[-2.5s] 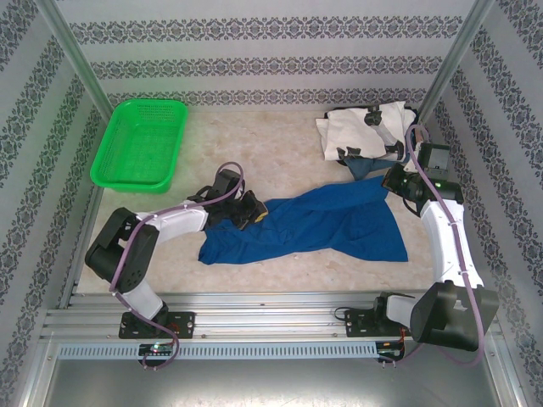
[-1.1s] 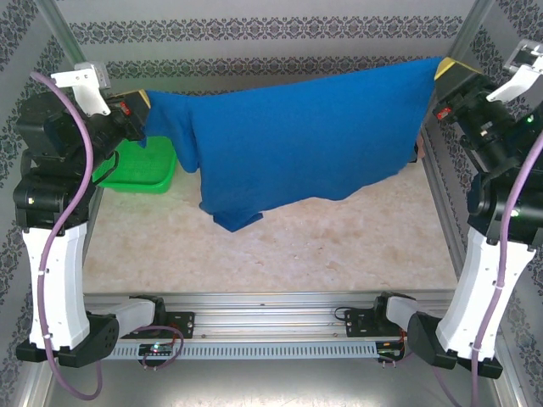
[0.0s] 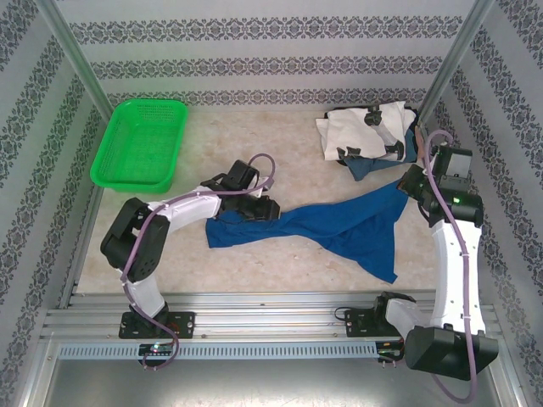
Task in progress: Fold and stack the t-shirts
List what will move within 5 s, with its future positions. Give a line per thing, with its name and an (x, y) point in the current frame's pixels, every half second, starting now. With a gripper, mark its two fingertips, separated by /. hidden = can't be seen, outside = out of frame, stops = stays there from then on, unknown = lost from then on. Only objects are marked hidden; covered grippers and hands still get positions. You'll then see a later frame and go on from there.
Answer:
blue t-shirt: (321, 227) (316, 226) (316, 226) (316, 226) (316, 226) (316, 226) (316, 226) (316, 219) (288, 156) (278, 147) (277, 184)
robot's left gripper: (273, 216)/(279, 215) (232, 219)/(244, 207) (227, 230)/(234, 216) (228, 232)/(234, 219) (228, 232)/(234, 221) (232, 221)/(235, 215) (233, 219)/(233, 217) (213, 191)/(214, 190) (156, 110)/(156, 110) (116, 89)/(117, 89) (126, 112)/(127, 112)
robot's right gripper: (410, 178)/(410, 179) (408, 180)/(409, 180) (404, 179)/(405, 180) (404, 179)/(405, 180) (404, 179)/(405, 179) (404, 179)/(405, 179) (404, 179)/(405, 179) (403, 164)/(403, 165) (435, 87)/(436, 87) (462, 84)/(463, 84) (440, 124)/(441, 124)

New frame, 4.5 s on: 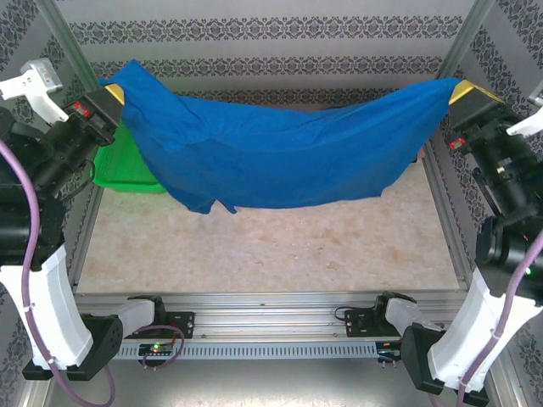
blue t-shirt: (278, 147) (277, 184) (275, 221) (275, 219) (275, 207) (274, 212) (274, 218) stops
robot's left gripper: (116, 89)/(116, 89) (128, 114)/(129, 113) (186, 156)/(186, 155) (193, 150)/(194, 150) (199, 139)/(199, 138) (197, 154)/(197, 153) (195, 177)/(196, 176) (188, 179)/(188, 178) (184, 172)/(184, 171) (183, 175)/(183, 174) (185, 191)/(185, 190)
robot's right gripper: (463, 84)/(463, 84) (439, 125)/(439, 125) (391, 161)/(391, 161) (376, 142)/(377, 143) (373, 138)/(373, 138) (375, 143)/(376, 143) (376, 170)/(377, 170) (372, 196)/(373, 196) (370, 204)/(371, 204) (367, 207)/(367, 207) (366, 215)/(366, 216)

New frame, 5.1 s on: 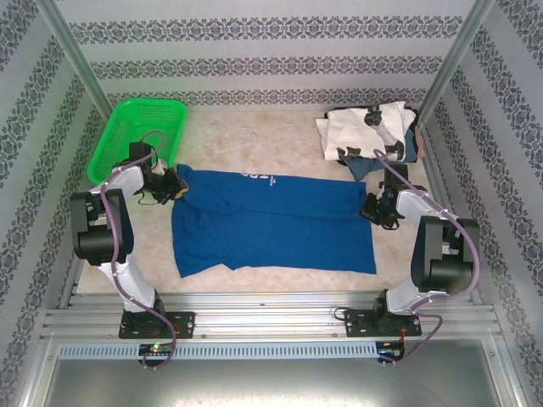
robot's left gripper: (184, 191)/(186, 190) (176, 189)/(186, 178) (192, 206)/(210, 201) (214, 206)/(229, 210) (220, 204)/(225, 206) (227, 198)/(229, 199) (232, 212)/(236, 214) (211, 199)/(227, 197) (192, 210)/(202, 201) (189, 209)/(197, 201) (193, 199)/(196, 196)
robot's right gripper: (365, 216)/(367, 217) (358, 203)/(376, 213) (343, 202)/(368, 208) (334, 207)/(360, 212) (334, 207)/(360, 211) (335, 207)/(360, 211) (334, 207)/(360, 211) (334, 207)/(360, 211) (332, 203)/(357, 206) stops

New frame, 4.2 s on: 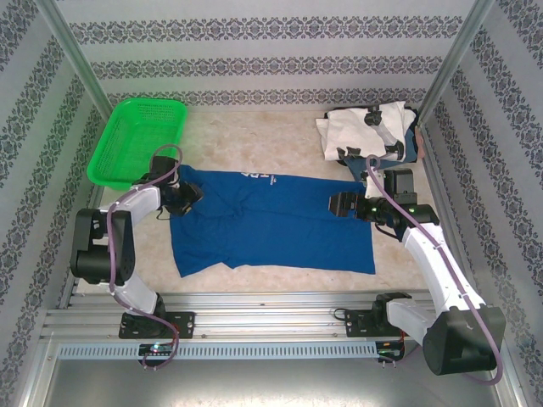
robot's left gripper: (191, 206)/(200, 198) (189, 208)/(196, 200) (194, 199)/(195, 197) (187, 204)/(193, 196) (190, 207)/(195, 200) (194, 197)/(194, 197) (191, 188)/(191, 188) (188, 189)/(188, 189) (187, 202)/(187, 202) (183, 201)/(183, 200) (187, 188)/(187, 187)
robot's right gripper: (332, 203)/(357, 206) (332, 203)/(357, 206) (332, 203)/(356, 206) (332, 203)/(356, 206) (332, 203)/(356, 206) (332, 203)/(357, 205) (331, 202)/(356, 205) (321, 200)/(343, 205) (276, 205)/(292, 217) (227, 219)/(235, 226) (211, 222)/(220, 228)

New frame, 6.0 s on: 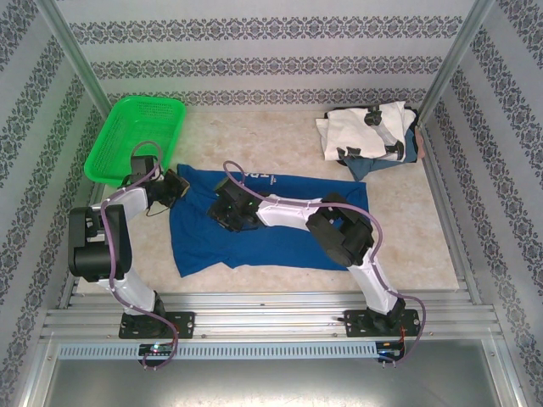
robot's left gripper: (187, 186)/(187, 186) (188, 187)/(188, 187) (186, 189)/(186, 189) (185, 201)/(185, 201) (186, 219)/(186, 219) (186, 230)/(187, 230) (186, 234)/(186, 233) (184, 233)/(184, 233) (176, 243)/(185, 234) (185, 198)/(197, 188) (199, 199)/(209, 192)
robot's right gripper: (212, 215)/(221, 222) (221, 215)/(223, 217) (221, 210)/(222, 210) (223, 210)/(224, 210) (228, 222)/(229, 222) (233, 229)/(233, 229) (235, 226)/(235, 226) (238, 229)/(238, 229) (241, 233)/(248, 237) (281, 194)/(297, 202) (338, 205)/(351, 214)

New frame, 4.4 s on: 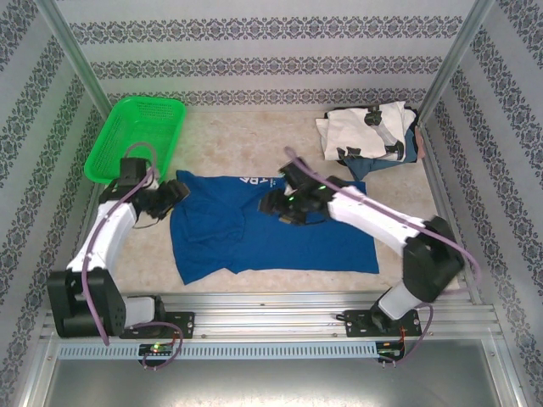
blue t-shirt: (272, 225) (270, 222) (268, 217) (268, 212) (267, 209) (267, 209) (267, 208) (267, 207) (267, 205) (268, 197) (268, 191)
robot's left gripper: (174, 206)/(186, 195) (201, 203)/(211, 196) (195, 189)/(205, 181) (194, 169)/(209, 156) (175, 218)/(192, 203) (177, 266)/(193, 251) (182, 260)/(194, 248) (191, 247)/(191, 247) (187, 236)/(187, 236) (190, 198)/(190, 198) (196, 175)/(196, 175)
robot's right gripper: (263, 211)/(280, 218) (329, 201)/(343, 209) (350, 200)/(361, 206) (344, 182)/(363, 194) (354, 230)/(378, 248) (349, 252)/(369, 268) (350, 249)/(367, 261) (357, 250)/(361, 253) (361, 243)/(362, 244) (363, 211)/(364, 211) (363, 197)/(364, 197)

